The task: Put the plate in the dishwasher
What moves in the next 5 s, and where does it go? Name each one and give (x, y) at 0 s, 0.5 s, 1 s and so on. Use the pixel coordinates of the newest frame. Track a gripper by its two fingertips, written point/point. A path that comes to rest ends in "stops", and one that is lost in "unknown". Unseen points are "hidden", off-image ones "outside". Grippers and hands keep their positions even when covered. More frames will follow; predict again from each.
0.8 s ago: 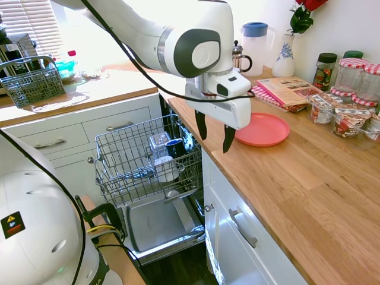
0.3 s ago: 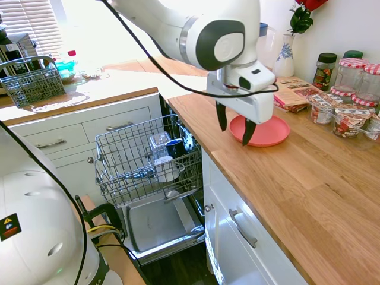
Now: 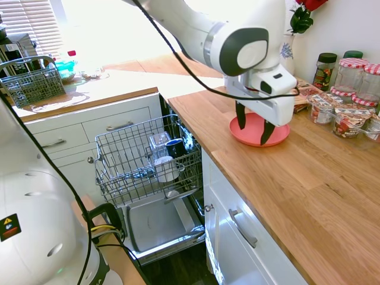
pink plastic plate: (259, 129) (259, 129) (259, 129) (253, 127) (246, 124) (231, 92) (196, 59) (145, 95) (131, 137) (122, 145) (116, 156)
robot gripper with black fingers: (242, 129)/(261, 145) (256, 129)/(272, 149) (258, 133)/(271, 149) (259, 133)/(267, 144) (260, 132)/(263, 138) (251, 91)/(253, 93) (216, 46)/(218, 47) (155, 79)/(157, 78) (132, 118)/(134, 117) (120, 127)/(123, 126) (108, 132)/(111, 130)

